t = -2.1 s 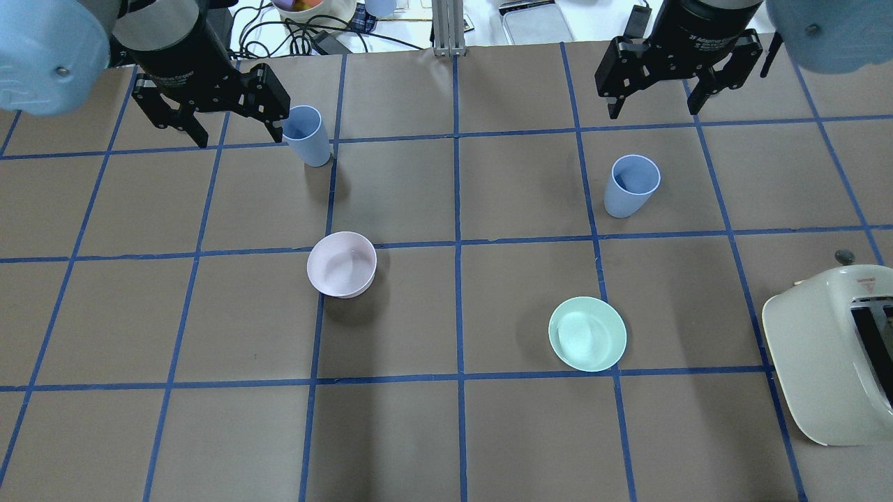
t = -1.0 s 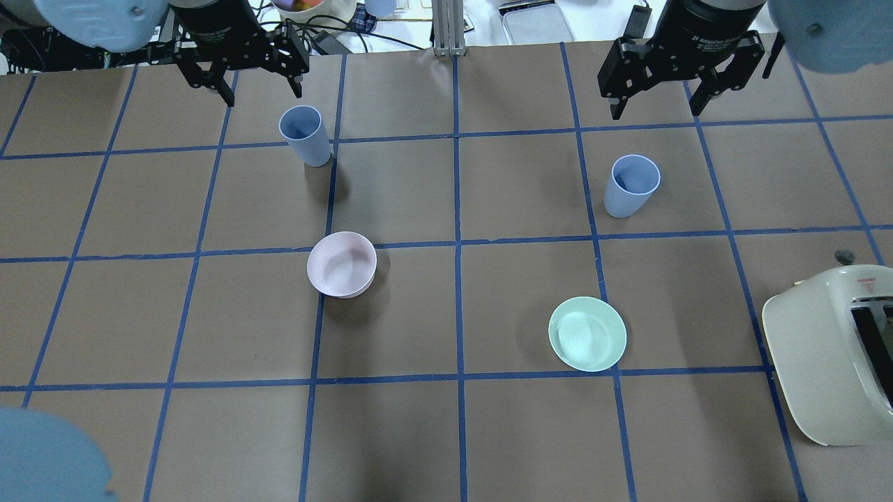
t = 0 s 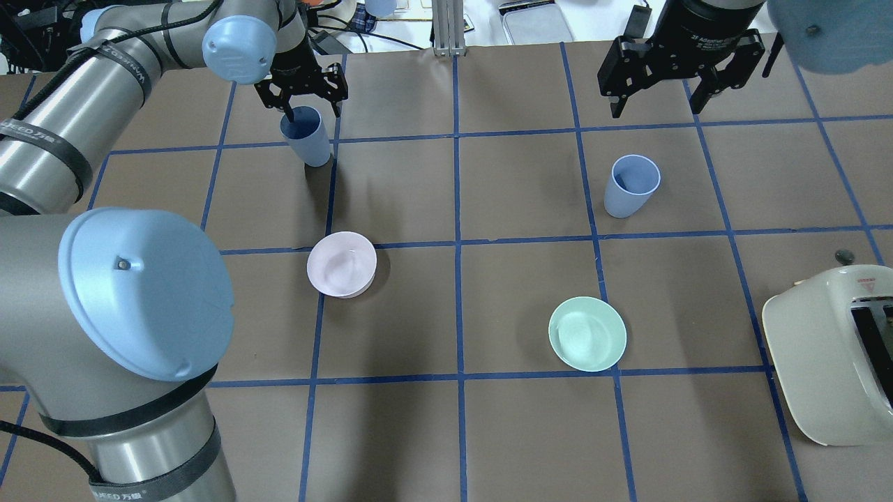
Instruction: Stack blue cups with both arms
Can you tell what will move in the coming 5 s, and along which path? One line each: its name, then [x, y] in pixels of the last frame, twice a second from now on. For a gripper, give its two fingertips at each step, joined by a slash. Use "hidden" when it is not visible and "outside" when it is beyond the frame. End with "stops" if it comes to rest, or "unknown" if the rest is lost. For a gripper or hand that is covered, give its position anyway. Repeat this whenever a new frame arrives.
blue cup: [307, 135] [332, 133] [361, 133] [439, 155] [456, 169] stops
robot's left gripper: [291, 116]/[335, 111] [314, 122]/[323, 121] [379, 118]/[381, 118] [460, 140]/[462, 140] [463, 155]/[475, 152] [399, 136]/[451, 126] [320, 124]/[384, 116] [255, 153]/[322, 148] [238, 160]/[306, 154] stops
robot's right gripper: [617, 112]/[690, 108] [617, 112]/[689, 108] [617, 112]/[689, 109] [618, 113]/[691, 110] [618, 114]/[691, 111] [630, 111]/[702, 107] [664, 113]/[732, 115] [652, 123]/[711, 125] [639, 150]/[693, 152] [632, 175]/[684, 178] [640, 184]/[658, 185]

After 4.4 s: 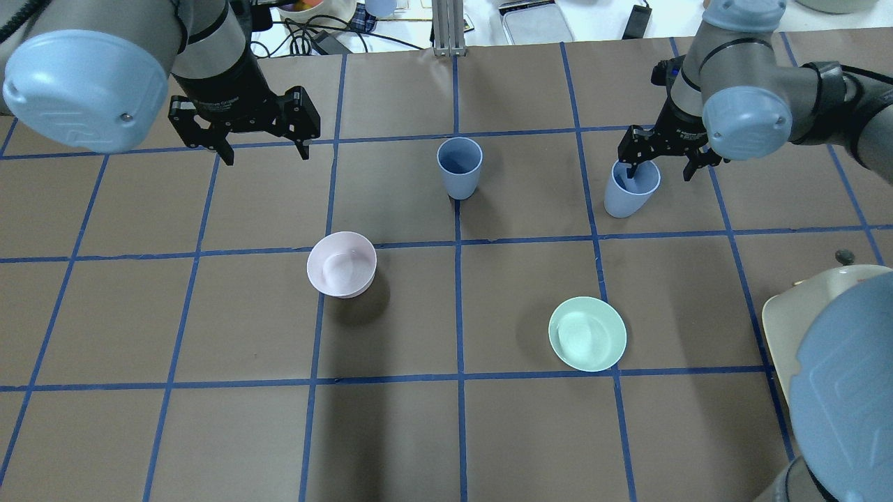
blue cup: [631, 185] [629, 173] [627, 161] [588, 138] [516, 111] [466, 116] [454, 124] [455, 134] [457, 143] [459, 151] [459, 151]
robot's right gripper: [633, 172]/[685, 175] [638, 184]/[664, 185] [648, 171]/[650, 171] [628, 127]/[631, 127] [531, 115]/[534, 115] [479, 118]/[482, 118] [477, 125]/[480, 125] [480, 135]/[482, 136] [479, 143]/[482, 143] [476, 120]/[514, 126] [563, 89]/[622, 90]

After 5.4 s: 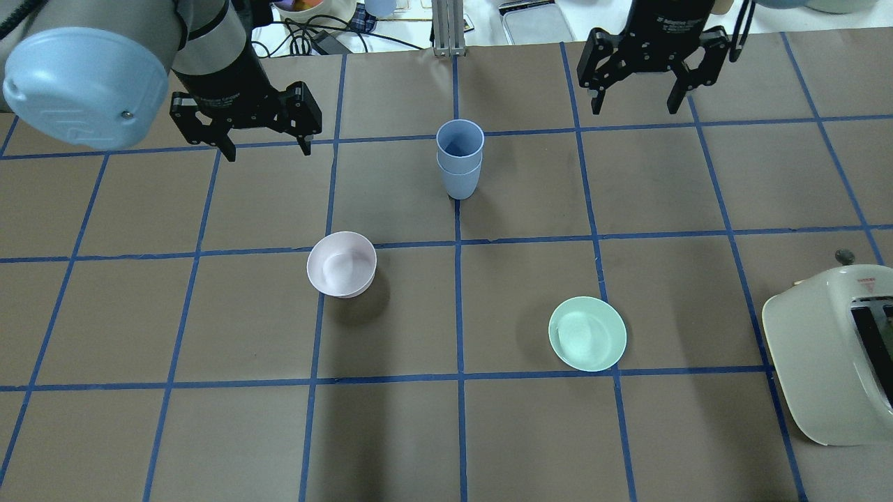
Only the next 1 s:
robot's right gripper: [598, 111]/[667, 110] [609, 141]/[682, 139] [609, 133]/[681, 129]

